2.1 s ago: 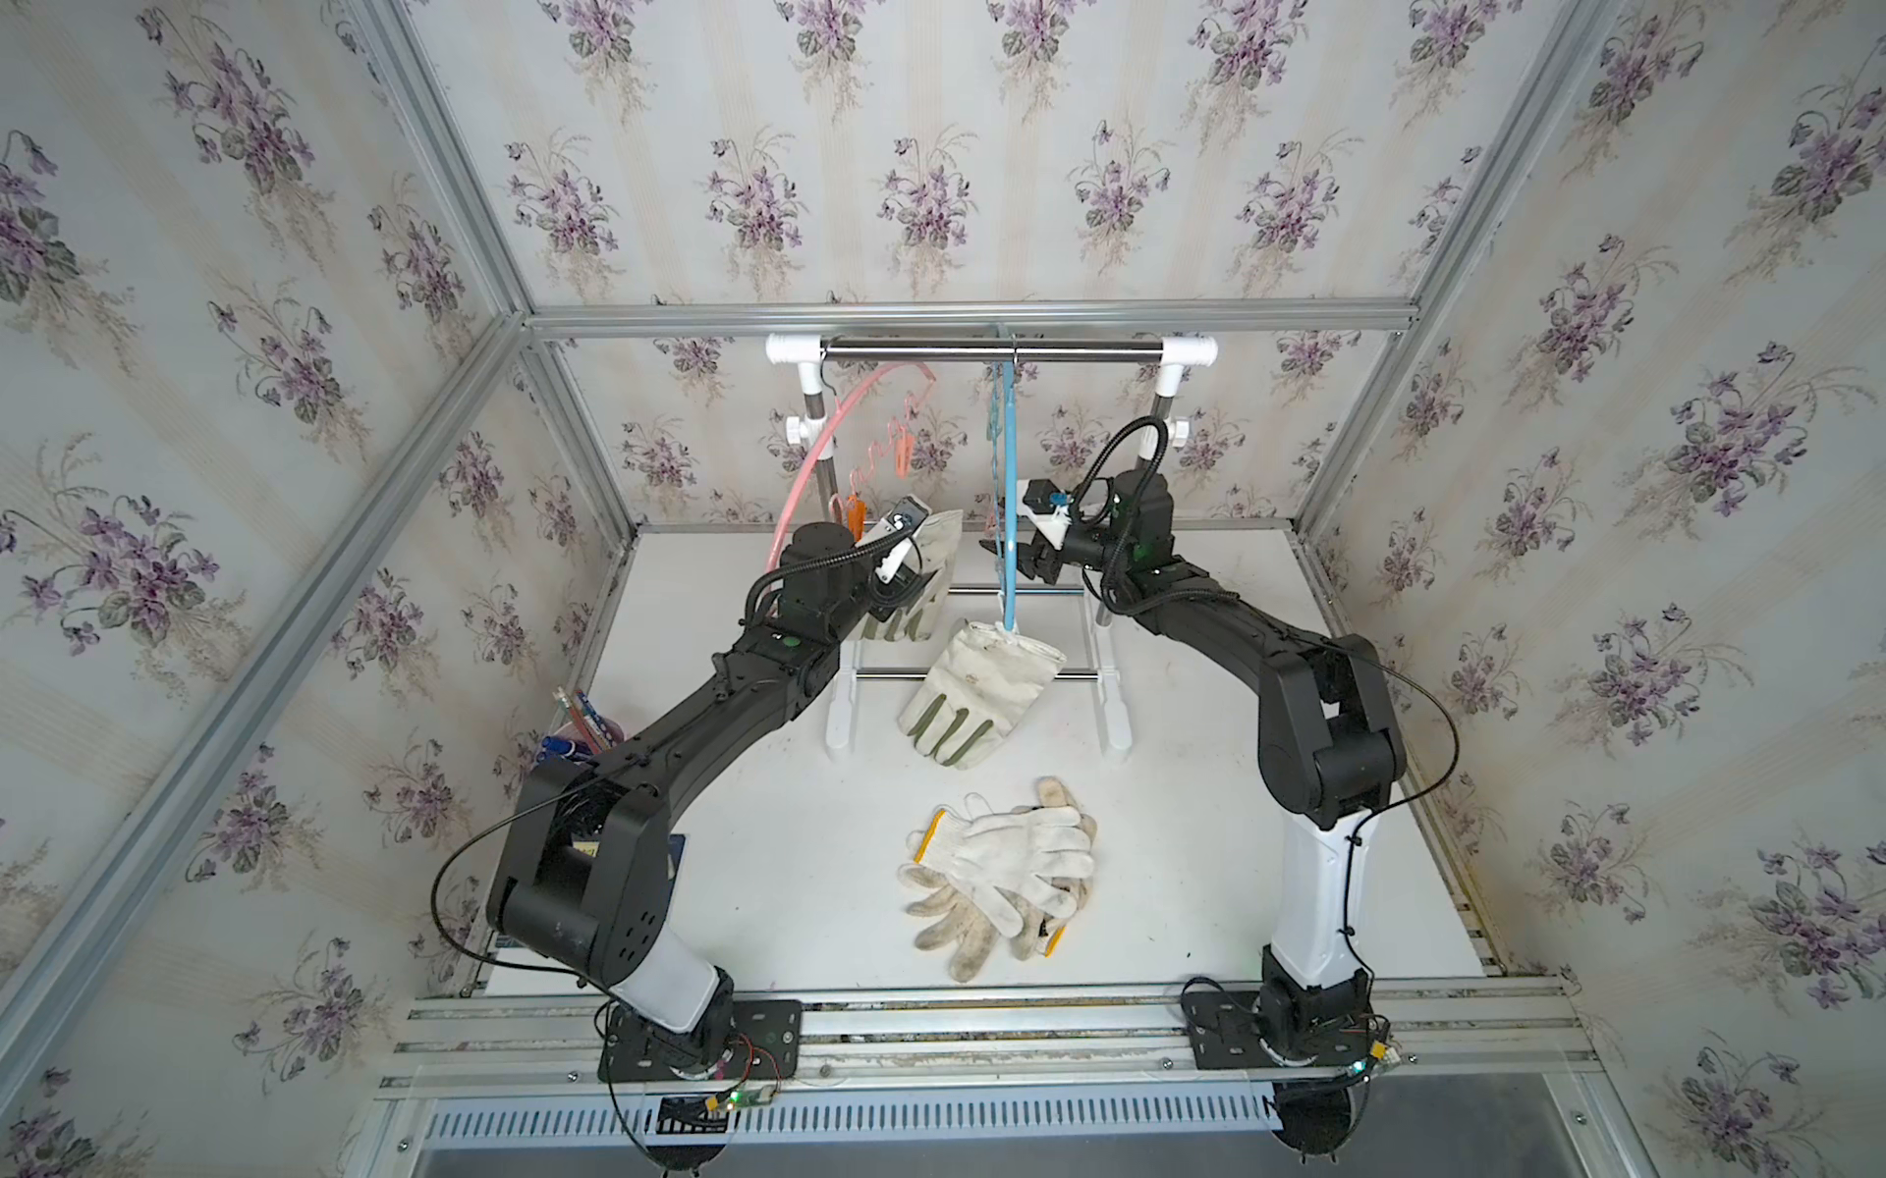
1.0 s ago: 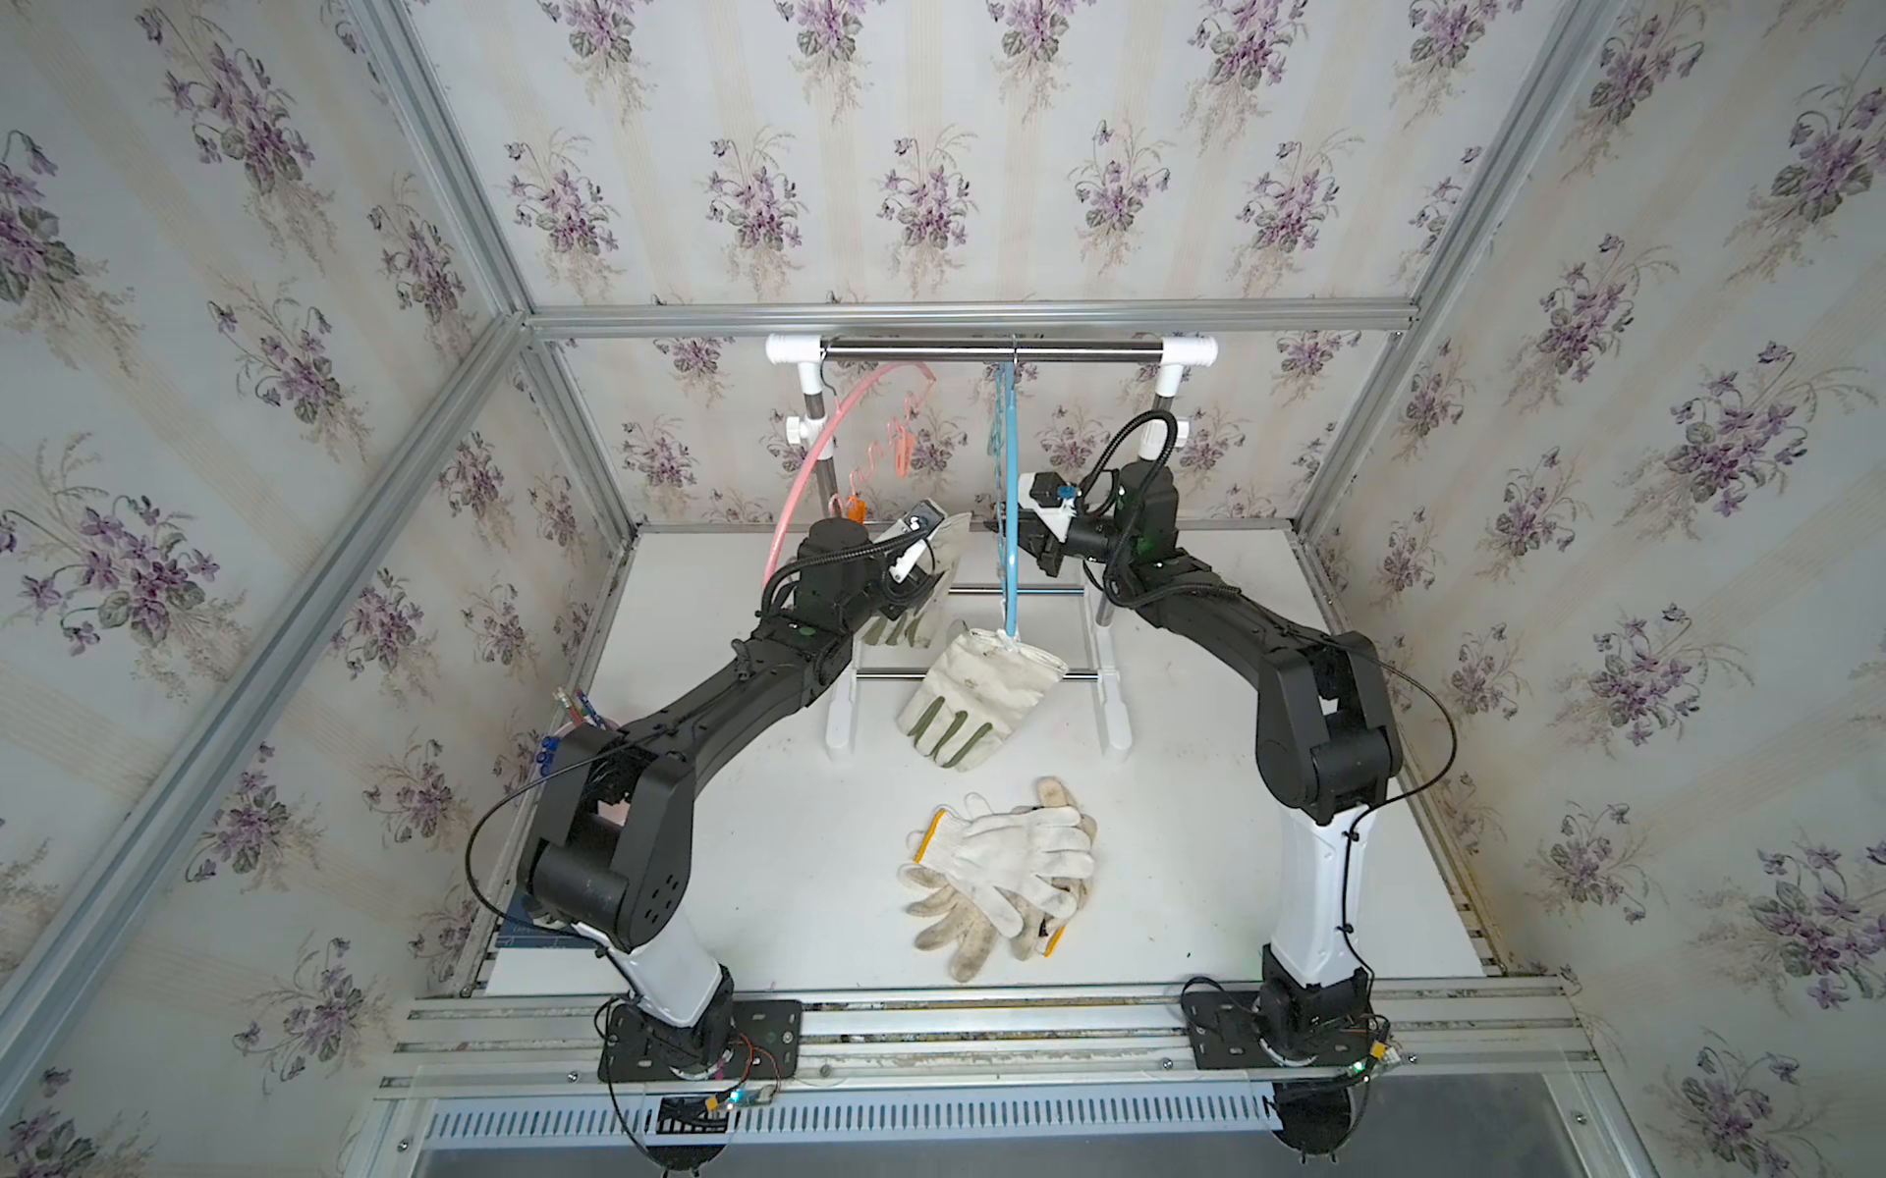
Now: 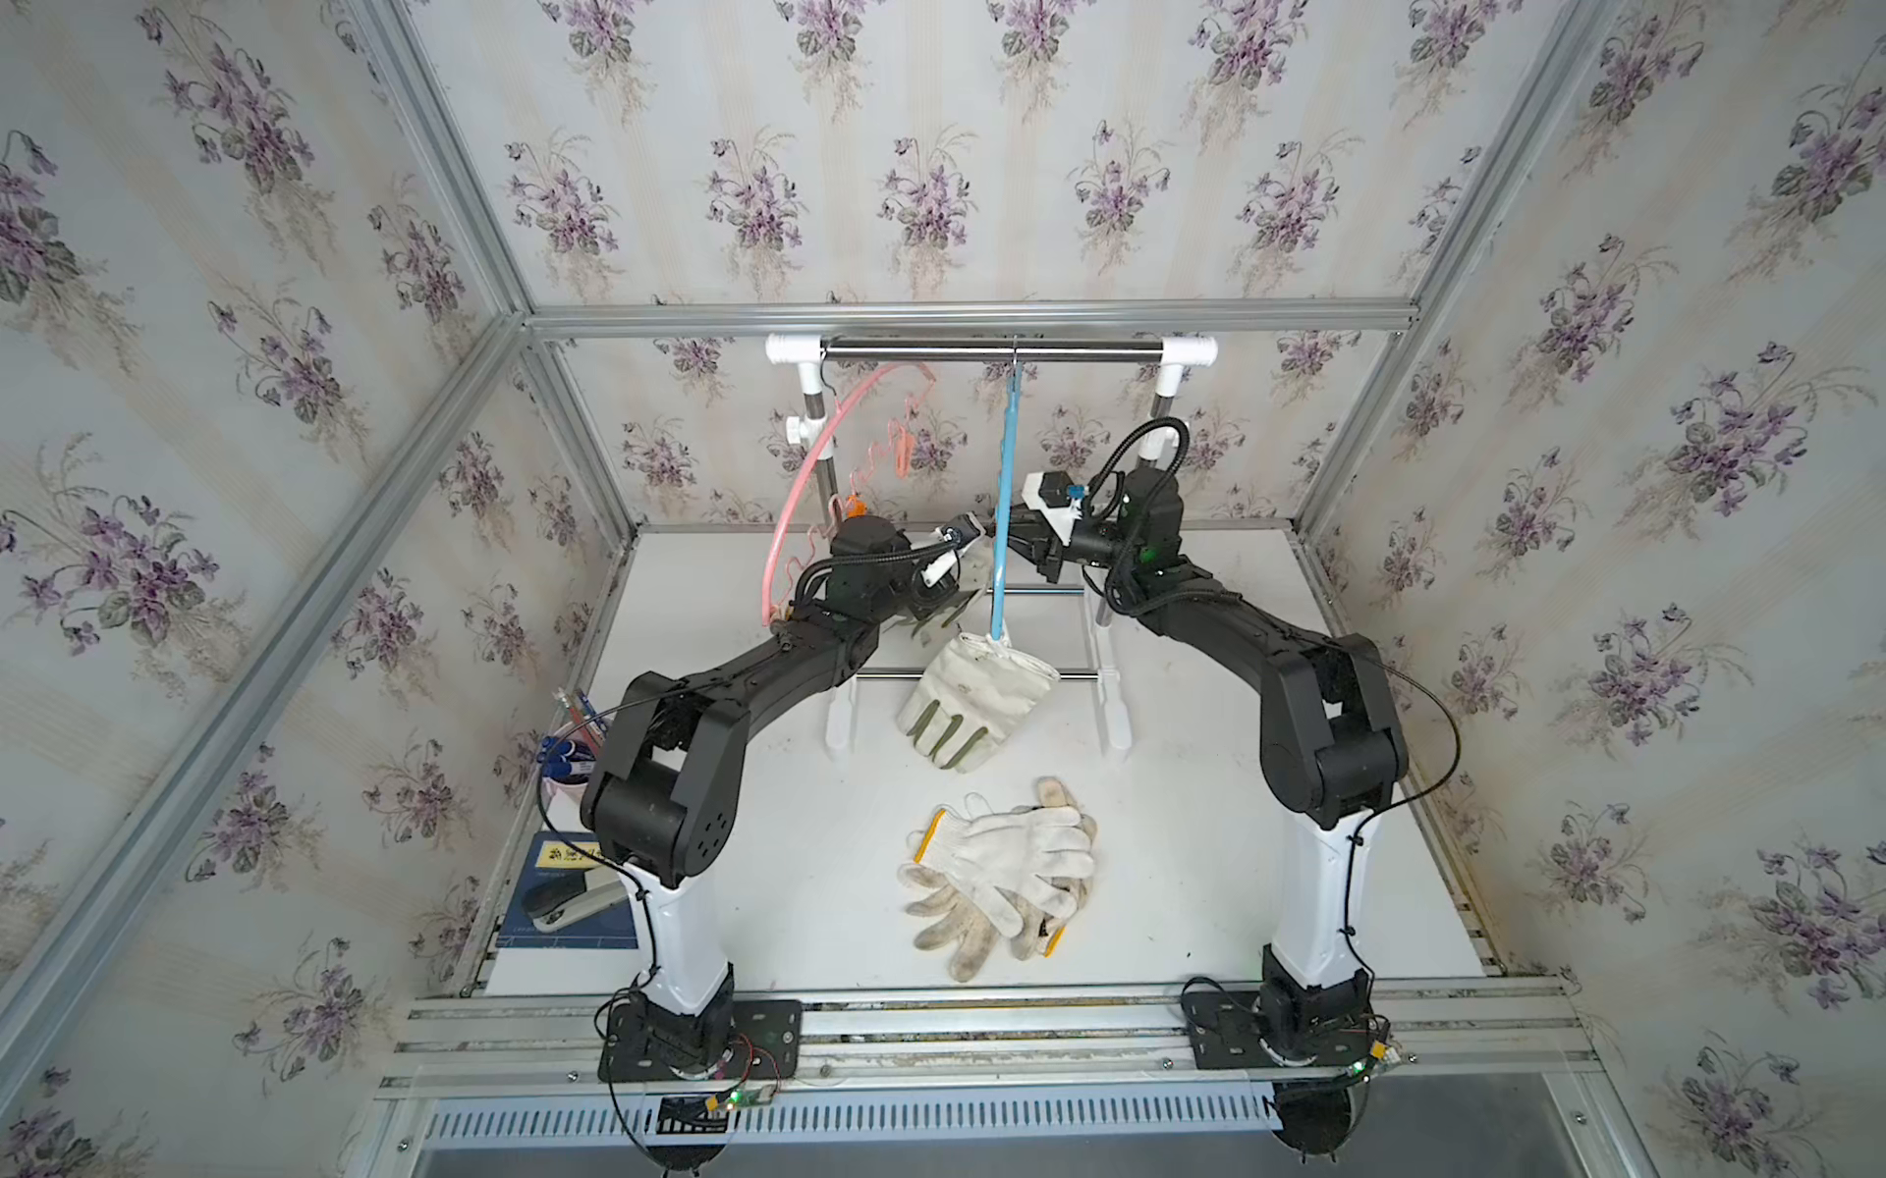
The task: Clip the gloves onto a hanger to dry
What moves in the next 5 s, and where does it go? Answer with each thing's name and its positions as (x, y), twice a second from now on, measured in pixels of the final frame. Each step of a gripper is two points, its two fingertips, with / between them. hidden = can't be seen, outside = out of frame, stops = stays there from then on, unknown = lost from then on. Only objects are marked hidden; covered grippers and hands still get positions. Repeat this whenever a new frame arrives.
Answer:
robot's left gripper: (954, 547)/(956, 549) (958, 542)/(960, 544) (962, 535)/(964, 537) (969, 530)/(971, 532) (971, 536)/(973, 539) (941, 511)/(970, 545) (915, 507)/(953, 546) (915, 520)/(944, 558) (858, 600)/(918, 676) (730, 667)/(819, 701) (694, 692)/(788, 714)
robot's right gripper: (984, 527)/(988, 515) (985, 526)/(989, 514) (985, 527)/(989, 516) (985, 528)/(989, 517) (984, 537)/(994, 505) (990, 541)/(1005, 505) (1027, 553)/(1051, 518) (1095, 544)/(1125, 519) (981, 852)/(995, 815) (972, 905)/(981, 872) (957, 908)/(963, 883)

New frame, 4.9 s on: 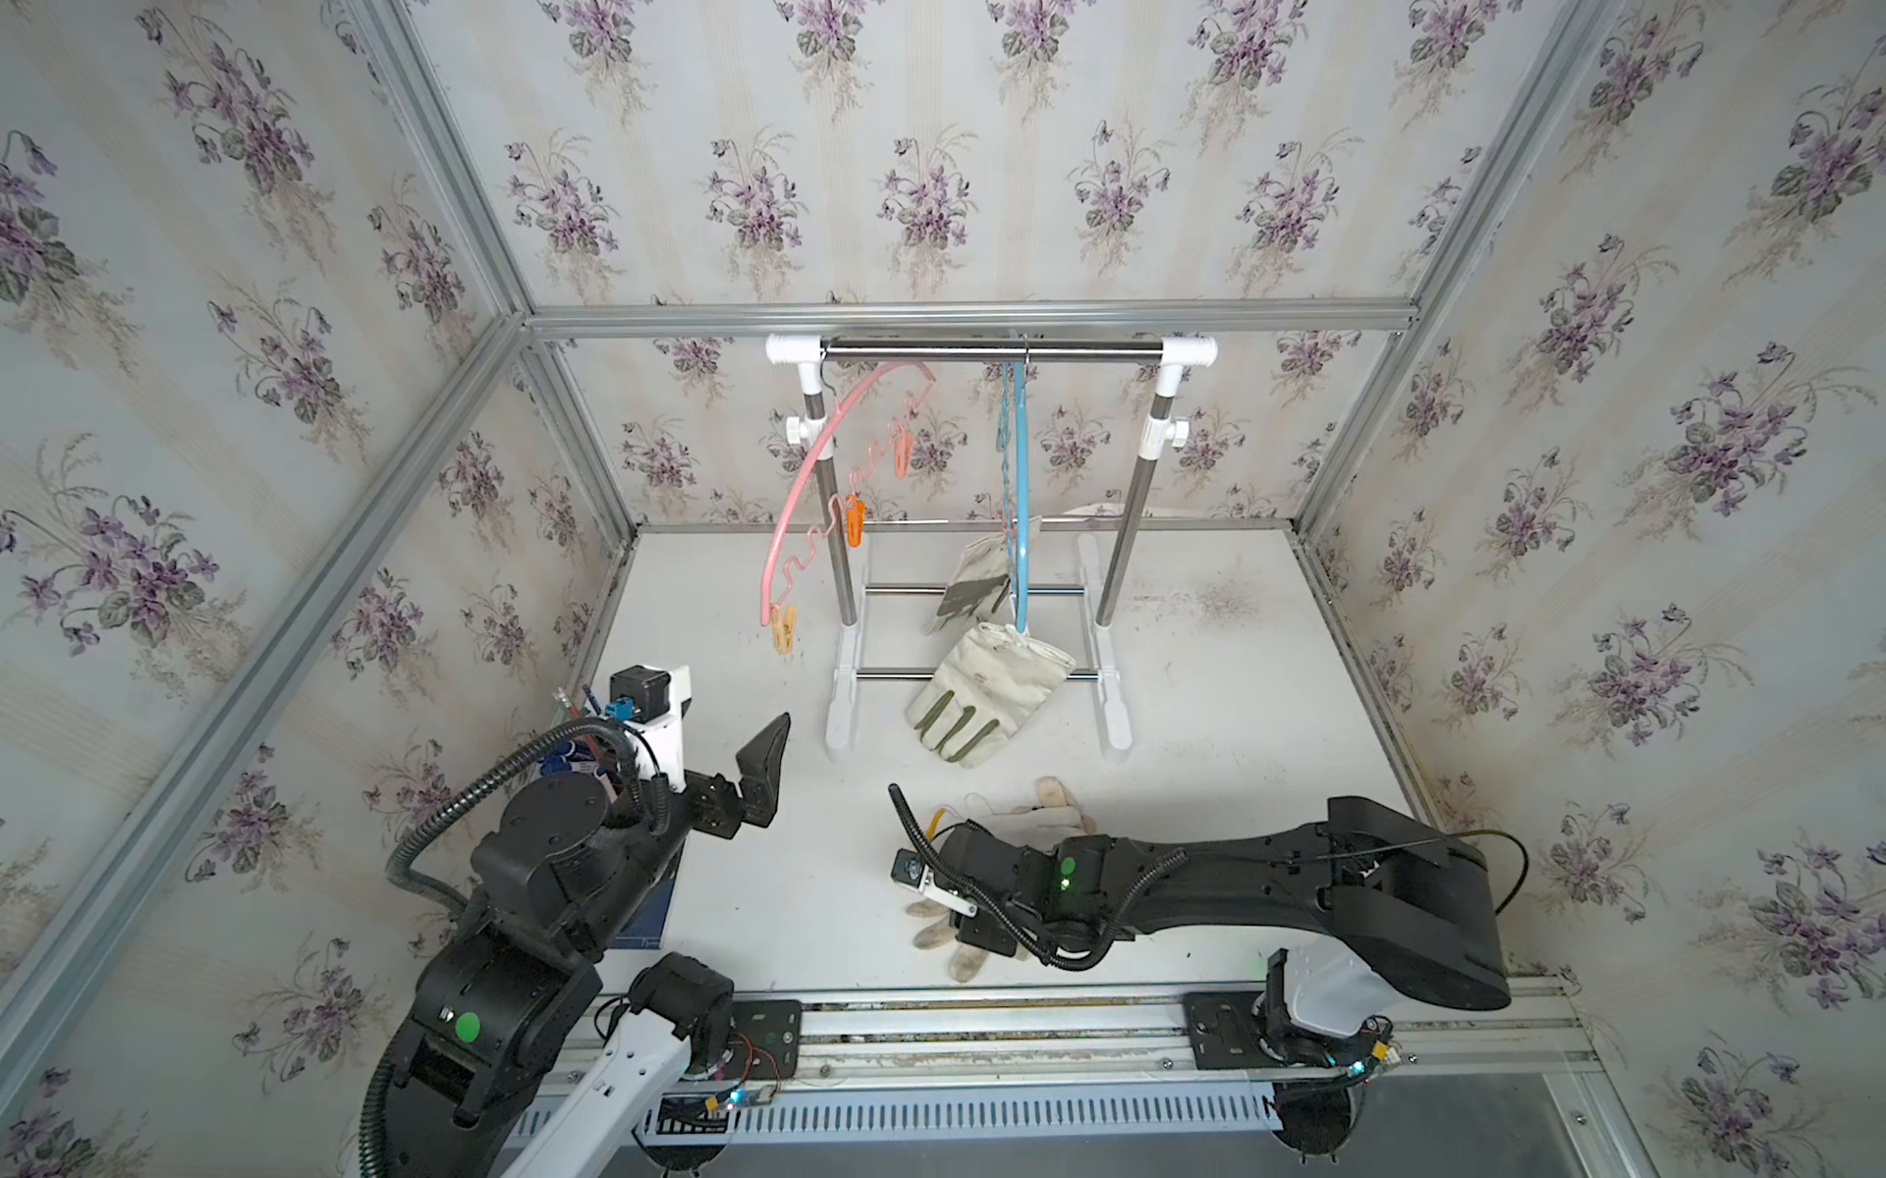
white glove with yellow cuff: (1002, 854) (1002, 854) (1002, 854) (1002, 854) (1002, 854) (1002, 854) (1002, 854) (1002, 842) (1019, 785) stops
robot's left gripper: (693, 692)/(787, 715) (697, 693)/(791, 714) (699, 689)/(793, 710) (702, 690)/(794, 710) (703, 691)/(796, 711) (703, 688)/(796, 709) (705, 685)/(798, 707) (711, 689)/(803, 710) (828, 693)/(891, 748) (928, 691)/(949, 744) (969, 704)/(972, 756)
robot's right gripper: (956, 909)/(963, 880) (957, 896)/(961, 879) (959, 899)/(967, 867) (961, 870)/(962, 865) (947, 879)/(959, 843) (921, 850)/(934, 816) (928, 849)/(935, 832) (940, 797)/(941, 795) (1011, 705)/(1012, 703) (987, 724)/(987, 722) (984, 720)/(984, 717)

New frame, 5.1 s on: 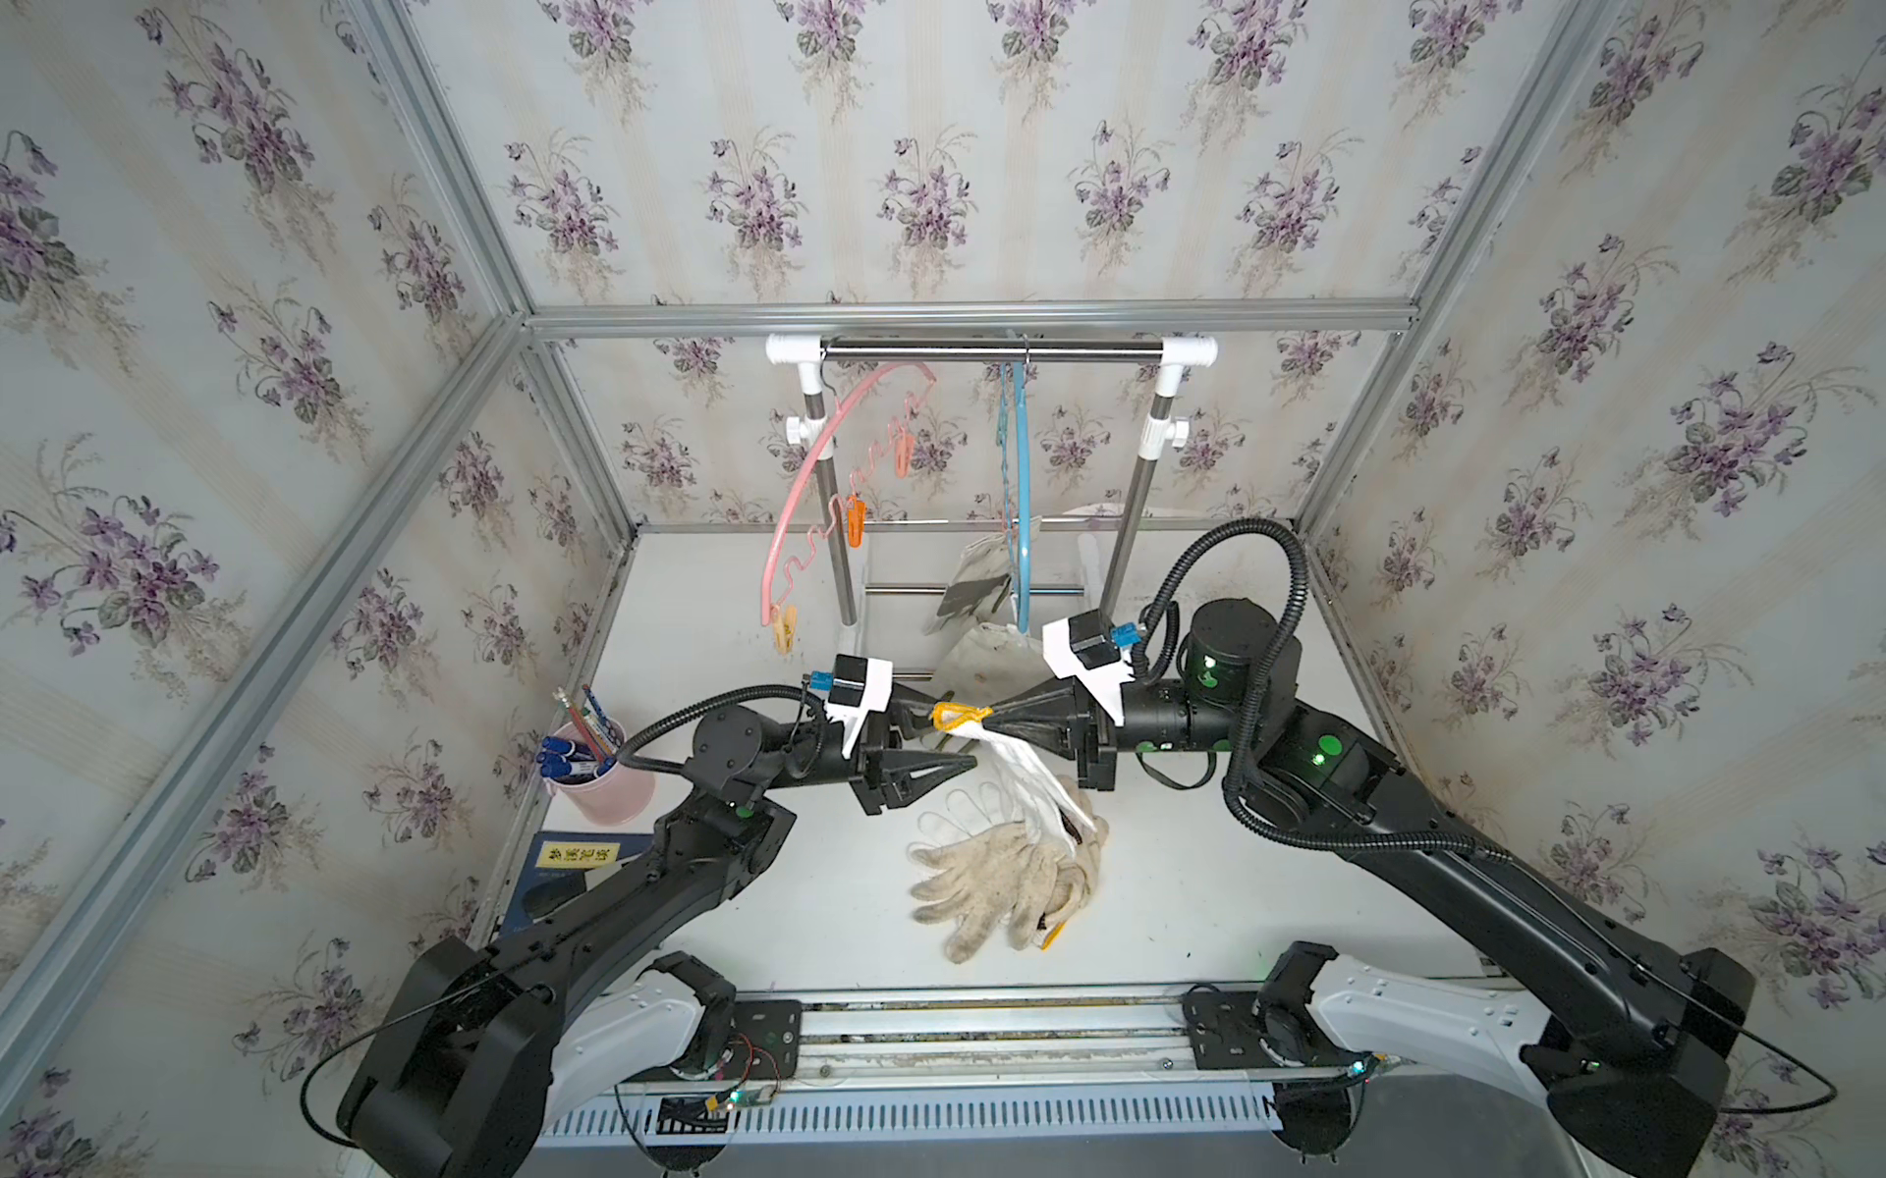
green-striped work glove: (978, 583) (978, 583) (978, 583) (978, 583) (978, 583) (978, 583) (980, 581) (998, 575) (1046, 578) (1061, 582) (1067, 582)
green-striped work glove: (987, 692) (987, 692) (987, 692) (987, 692) (987, 692) (987, 692) (988, 691) (1005, 689) (1055, 686) (1067, 686) (1073, 686)
white glove with yellow cuff: (1020, 772) (1011, 772) (1008, 758) (994, 719) (939, 636) (931, 532) (966, 488) (1035, 461) (1086, 471) (1093, 484) (1060, 495)
blue clip hanger: (1020, 486) (1020, 486) (1020, 486) (1020, 486) (1020, 486) (1020, 486) (1024, 485) (1053, 484) (1107, 486) (1118, 486) (1123, 486)
robot's left gripper: (973, 716)/(974, 760) (984, 733)/(984, 752) (975, 723)/(975, 726) (975, 701)/(976, 706) (925, 597)/(928, 602) (929, 503)/(931, 507) (985, 435)/(987, 438) (1030, 402)/(1033, 405) (1079, 396)/(1082, 400) (1104, 415)/(1106, 418) (1003, 447)/(1006, 450)
robot's right gripper: (984, 718)/(984, 716) (979, 711)/(979, 708) (989, 705)/(990, 703) (1035, 638)/(1064, 601) (1206, 529)/(1253, 526) (1253, 505)/(1287, 520) (1226, 502)/(1251, 518) (1209, 506)/(1235, 519) (1204, 504)/(1230, 516) (1190, 503)/(1215, 513) (1151, 513)/(1174, 511)

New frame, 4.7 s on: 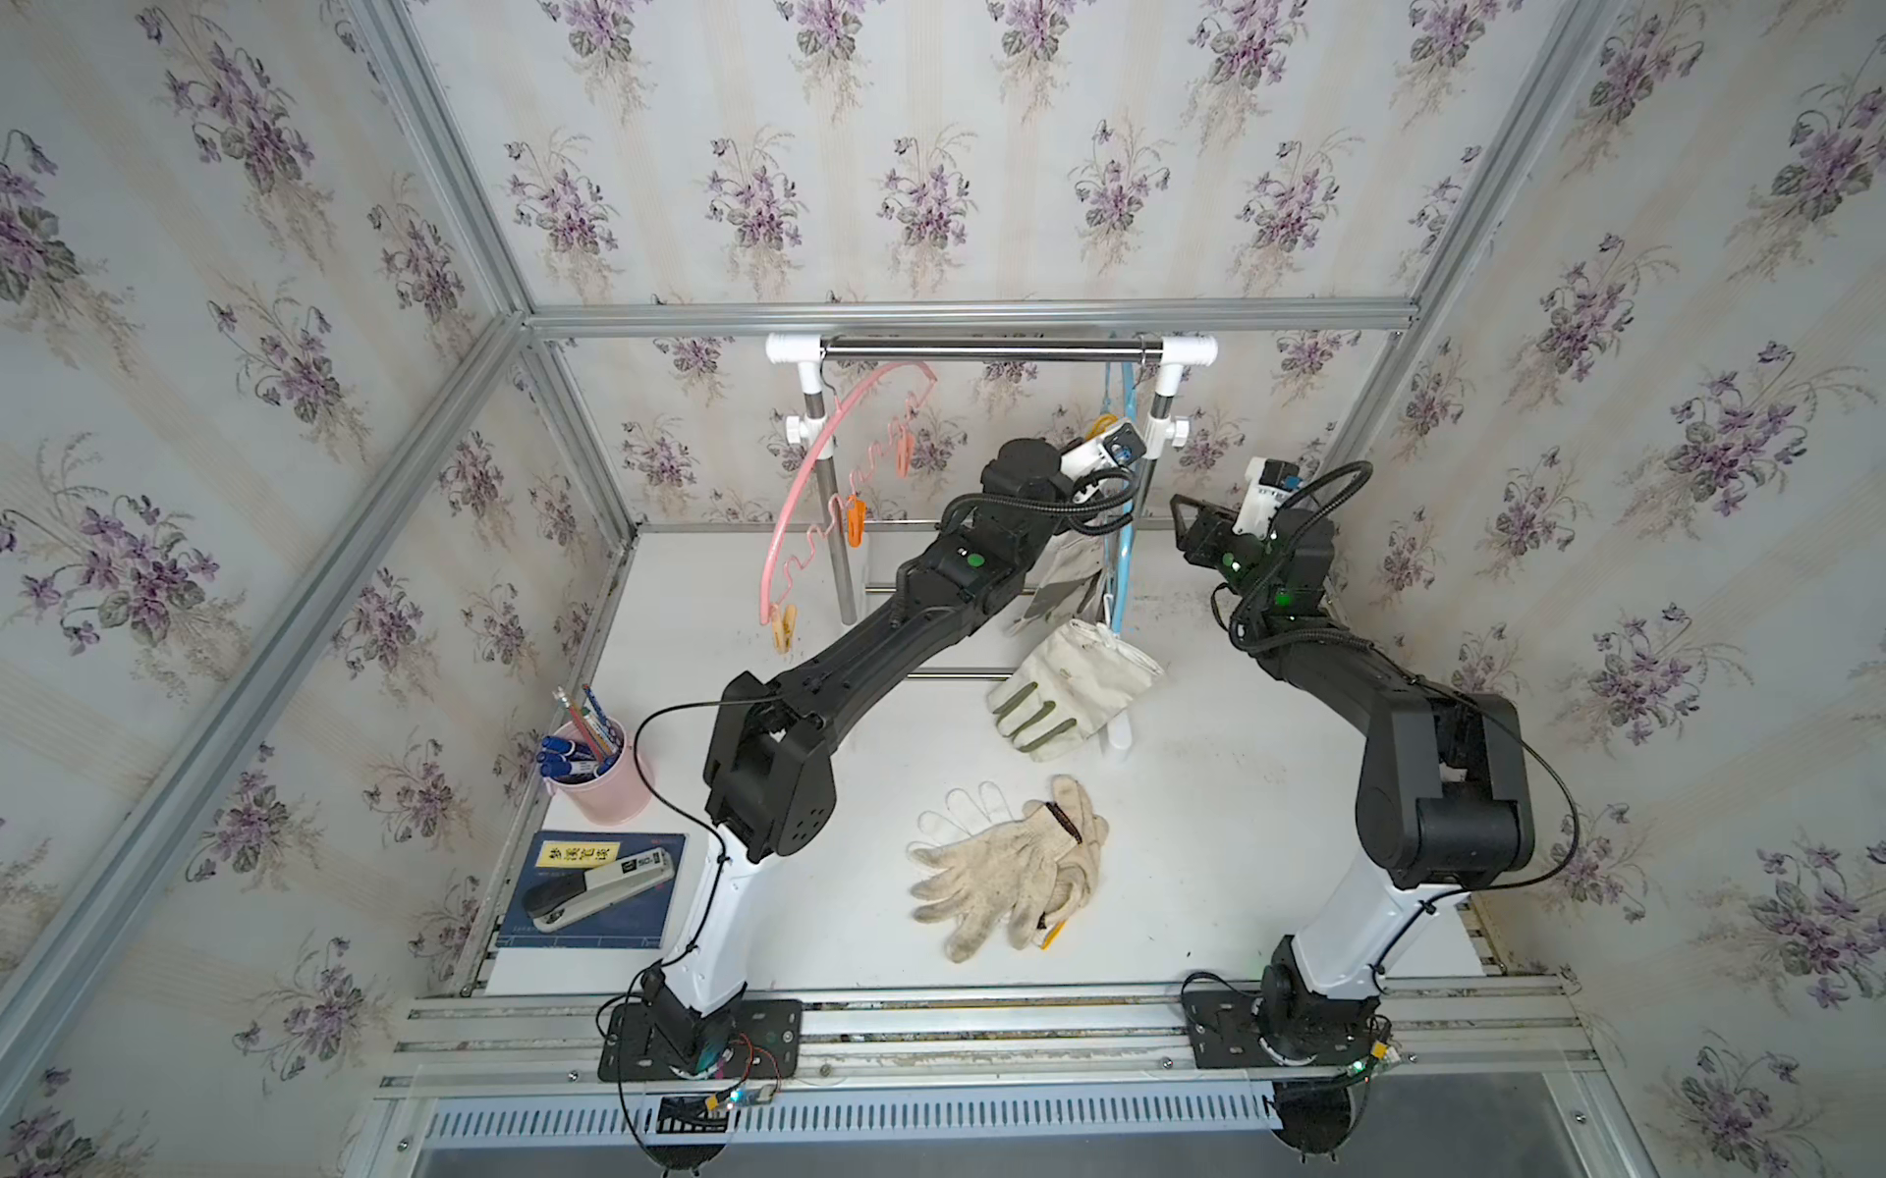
green-striped work glove: (1067, 583) (1067, 581) (1067, 580) (1069, 579) (1073, 580) (1058, 617) (1057, 646) stops
green-striped work glove: (1073, 686) (1073, 686) (1071, 686) (1072, 685) (1073, 686) (1062, 713) (1065, 735) stops
white glove with yellow cuff: (1096, 489) (1036, 500) (994, 508) (985, 511) (979, 512) (966, 521) (968, 530) (974, 537) (972, 524) (990, 542) (992, 544)
blue clip hanger: (1123, 486) (1123, 486) (1122, 486) (1123, 486) (1129, 488) (1118, 522) (1123, 548) stops
pink clip hanger: (837, 486) (837, 486) (837, 486) (839, 486) (848, 488) (818, 503) (812, 518) stops
metal drying rack: (984, 530) (984, 530) (984, 530) (987, 530) (993, 535) (975, 561) (972, 580) stops
robot's left gripper: (1075, 437)/(1078, 441) (974, 458)/(977, 461) (969, 471)/(972, 474) (959, 477)/(962, 480) (953, 480)/(956, 483) (944, 482)/(947, 485) (942, 496)/(945, 499) (963, 500)/(966, 503) (963, 489)/(966, 491) (986, 506)/(989, 509) (994, 508)/(997, 511)
robot's right gripper: (1174, 499)/(1199, 506) (1130, 520)/(1153, 512) (1119, 498)/(1146, 487) (1106, 489)/(1129, 479) (1110, 493)/(1122, 487) (1095, 533)/(1105, 525) (1100, 570)/(1112, 560) (1125, 583)/(1165, 561) (1224, 562)/(1268, 568) (1164, 512)/(1190, 512) (1119, 493)/(1133, 472)

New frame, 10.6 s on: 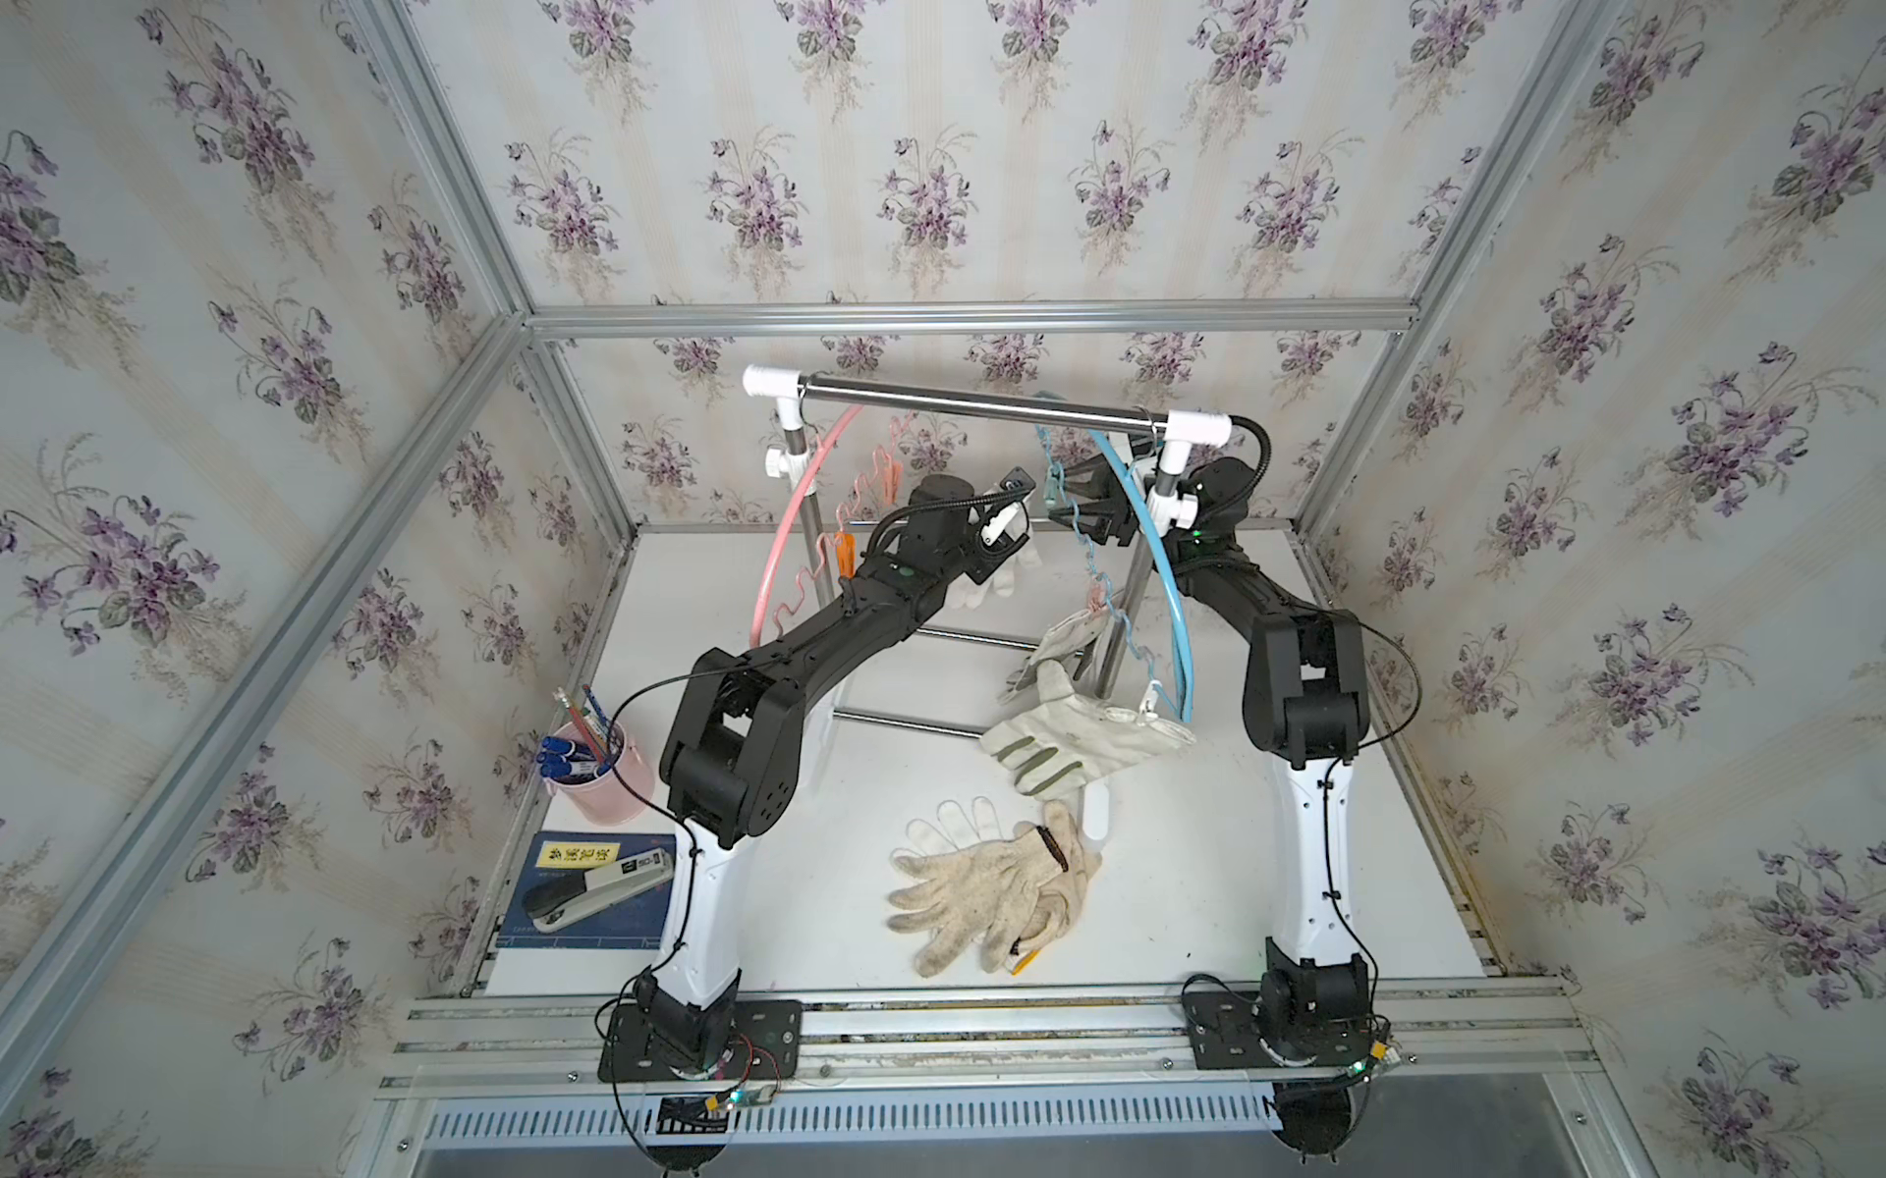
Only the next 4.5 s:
robot's left gripper: (998, 513)/(1001, 515) (998, 513)/(1001, 515) (998, 514)/(1001, 517) (998, 514)/(1001, 517) (1000, 515)/(1002, 518) (1022, 519)/(1024, 522) (1029, 530)/(1031, 533) (1034, 517)/(1036, 520) stops

